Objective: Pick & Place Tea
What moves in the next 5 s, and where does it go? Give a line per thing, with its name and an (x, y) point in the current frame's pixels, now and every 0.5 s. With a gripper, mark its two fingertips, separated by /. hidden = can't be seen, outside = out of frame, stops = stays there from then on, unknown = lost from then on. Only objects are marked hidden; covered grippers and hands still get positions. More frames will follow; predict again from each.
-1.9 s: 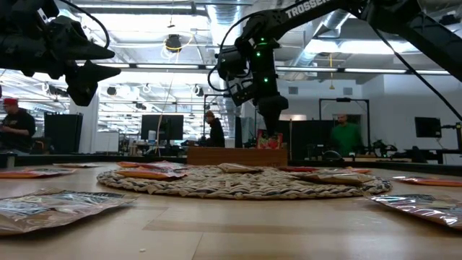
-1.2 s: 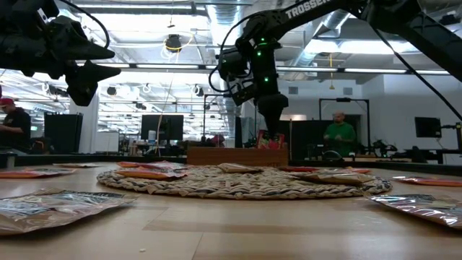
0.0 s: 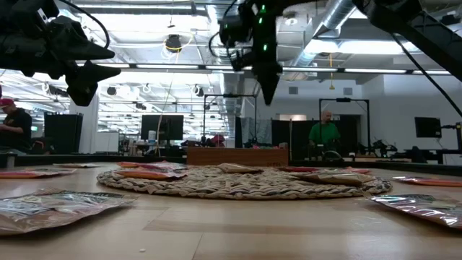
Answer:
red tea packet: (298, 169) (298, 169) (298, 169) (298, 169) (298, 169) (297, 169) (295, 167) (288, 162) (273, 132) (263, 123) (267, 134)
robot's left gripper: (119, 70)/(113, 56) (119, 71)/(113, 56) (115, 68)/(107, 53) stops
robot's right gripper: (267, 105)/(266, 104) (282, 70)/(278, 74) (294, 106)/(288, 110) (283, 143)/(277, 144) (293, 159)/(287, 159) (291, 165)/(285, 165) (291, 171)/(288, 170) (284, 163)/(284, 163) (270, 133)/(270, 133) (262, 121)/(262, 121) (268, 125)/(268, 125)

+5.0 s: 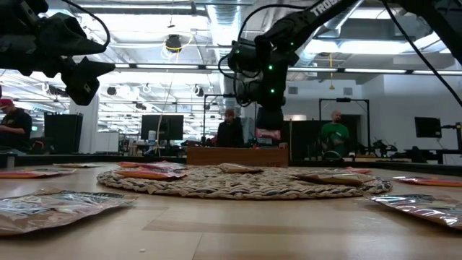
red tea packet: (268, 135) (267, 139) (266, 143) (267, 144) (267, 146) (267, 150) stops
robot's left gripper: (113, 67)/(103, 51) (113, 67)/(103, 51) (113, 67)/(103, 51) (113, 65)/(103, 49) (113, 65)/(104, 49) (113, 65)/(104, 49) (113, 65)/(104, 49) (120, 65)/(114, 51) (128, 54)/(123, 39) (168, 65)/(168, 55) (191, 94)/(189, 89)
robot's right gripper: (267, 126)/(267, 126) (267, 128)/(267, 128) (266, 132)/(266, 132) (267, 133)/(267, 133) (268, 135)/(268, 133) (264, 124)/(264, 121) (282, 88)/(283, 87) (324, 77)/(325, 77) (327, 68)/(328, 71) (319, 46)/(320, 51) (327, 26)/(327, 31)

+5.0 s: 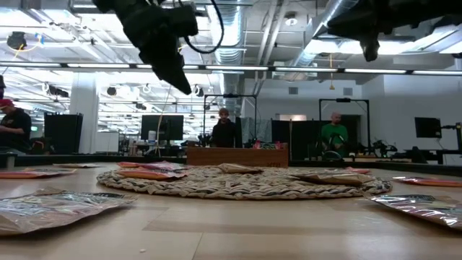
red tea packet: (163, 166) (163, 166) (163, 166) (163, 166) (163, 166) (162, 166) (160, 163) (164, 163) (171, 164) (184, 153) (216, 115)
orange tea packet: (150, 174) (150, 174) (150, 174) (150, 174) (150, 174) (150, 174) (153, 174) (158, 174) stops
robot's left gripper: (191, 94)/(189, 89) (180, 109)/(177, 104) (187, 124)/(184, 123) (191, 131)/(188, 129) (183, 148)/(178, 149) (185, 156)/(179, 157) (173, 177)/(165, 178) (176, 173)/(173, 173) (175, 173)/(175, 173) (187, 149)/(187, 149) (214, 99)/(214, 99)
robot's right gripper: (327, 26)/(327, 31) (328, 42)/(328, 47) (329, 47)/(328, 52) (329, 46)/(328, 51) (329, 46)/(328, 51) (329, 46)/(328, 51) (329, 45)/(328, 50) (329, 45)/(329, 51) (329, 45)/(329, 51) (329, 45)/(329, 51) (328, 50)/(327, 55)

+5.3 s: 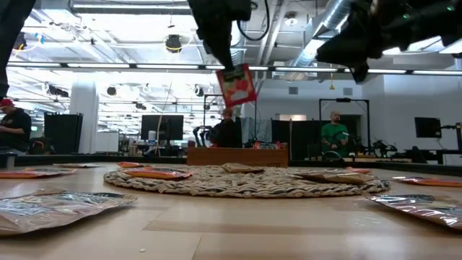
red tea packet: (236, 85) (243, 74) (243, 74) (243, 74) (243, 74) (243, 74) (245, 74) (244, 75) (251, 90) (266, 113) (265, 130)
robot's left gripper: (232, 71)/(232, 71) (238, 59)/(238, 59) (238, 58)/(238, 58) (238, 58)/(238, 58) (238, 58)/(238, 58) (239, 57)/(239, 57) (239, 57)/(239, 57) (240, 58)/(241, 58) (225, 68)/(226, 66) (209, 88)/(209, 85) (202, 69)/(205, 60)
robot's right gripper: (315, 52)/(315, 58) (279, 52)/(280, 63) (254, 50)/(255, 61) (244, 49)/(245, 59) (246, 54)/(247, 60) (246, 59)/(247, 63) (247, 61)/(247, 61) (248, 62)/(248, 62) (252, 74)/(252, 74) (269, 99)/(269, 99) (264, 119)/(264, 119)

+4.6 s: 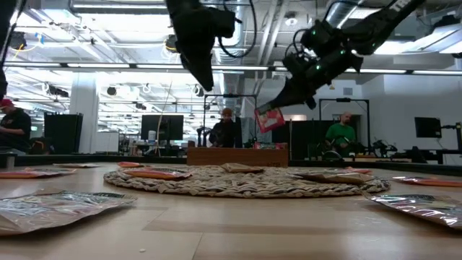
red tea packet: (269, 118) (264, 133) (266, 141) (267, 147) (268, 149) stops
robot's left gripper: (212, 91)/(212, 87) (198, 62)/(200, 52) (176, 63)/(177, 50) (166, 63)/(166, 50) (166, 63)/(166, 50) (166, 63)/(166, 50) (166, 63)/(166, 49) (166, 63)/(166, 49) (166, 63)/(167, 49) (163, 61)/(163, 43) (122, 78)/(124, 61)
robot's right gripper: (270, 106)/(270, 106) (265, 121)/(265, 121) (267, 128)/(267, 128) (269, 133)/(269, 133) (270, 136)/(270, 136) (268, 134)/(268, 134) (268, 134)/(269, 134) (266, 130)/(268, 130) (261, 71)/(262, 73) (289, 63)/(289, 66) (300, 49)/(301, 53)

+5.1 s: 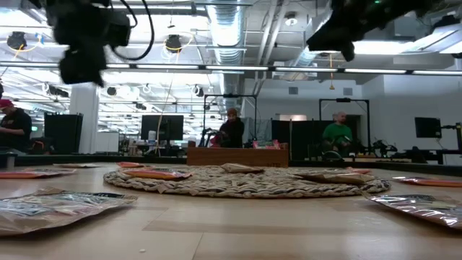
red tea packet: hidden hidden hidden hidden hidden hidden hidden (64, 69) (139, 65) (216, 61) (220, 62)
robot's left gripper: (104, 87)/(105, 70) outside outside outside outside outside outside (47, 79)/(47, 79) (175, 55)/(175, 55) (217, 62)/(217, 62) (224, 58)/(224, 58)
robot's right gripper: (306, 44)/(307, 48) (343, 28)/(343, 34) (360, 26)/(359, 33) (361, 26)/(360, 33) (362, 26)/(360, 32) (362, 26)/(360, 32) (362, 26)/(360, 32) (361, 25)/(359, 32) (328, 18)/(325, 26) (276, 9)/(274, 19) (238, 30)/(238, 47)

